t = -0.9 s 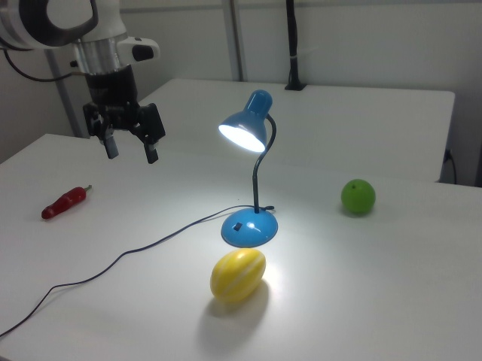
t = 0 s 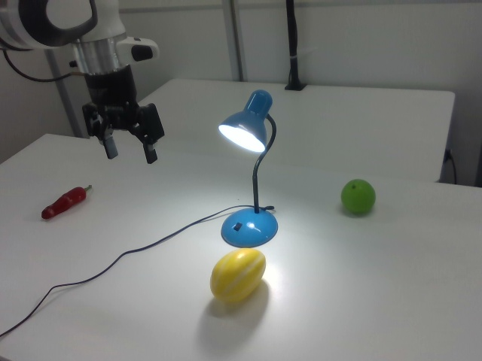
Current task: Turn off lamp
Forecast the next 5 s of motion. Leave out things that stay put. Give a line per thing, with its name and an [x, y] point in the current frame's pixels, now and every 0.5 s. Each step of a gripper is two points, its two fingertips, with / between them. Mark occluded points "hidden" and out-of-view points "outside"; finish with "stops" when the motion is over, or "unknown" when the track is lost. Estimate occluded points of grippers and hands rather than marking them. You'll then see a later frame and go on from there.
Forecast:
gripper: [152, 161]/[116, 157] [144, 166]/[127, 164] [138, 167]/[138, 167] [181, 174]/[181, 174] [212, 206]/[212, 206] [224, 223]/[223, 223] [231, 221]/[230, 221] [233, 224]/[233, 224] [234, 226]/[234, 226] stops

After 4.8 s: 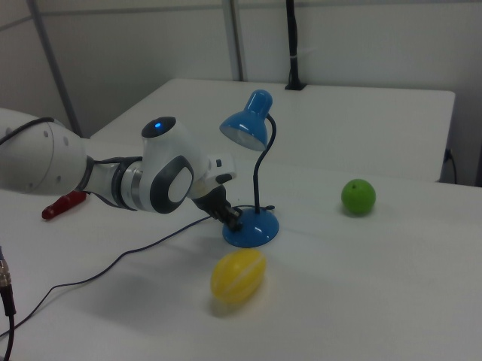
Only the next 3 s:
gripper: [236, 229]/[235, 229] [234, 244]/[233, 244] [199, 222]/[199, 222] [139, 175]/[139, 175] [111, 156]/[110, 155] [132, 155]/[112, 153] [140, 149]/[105, 145]

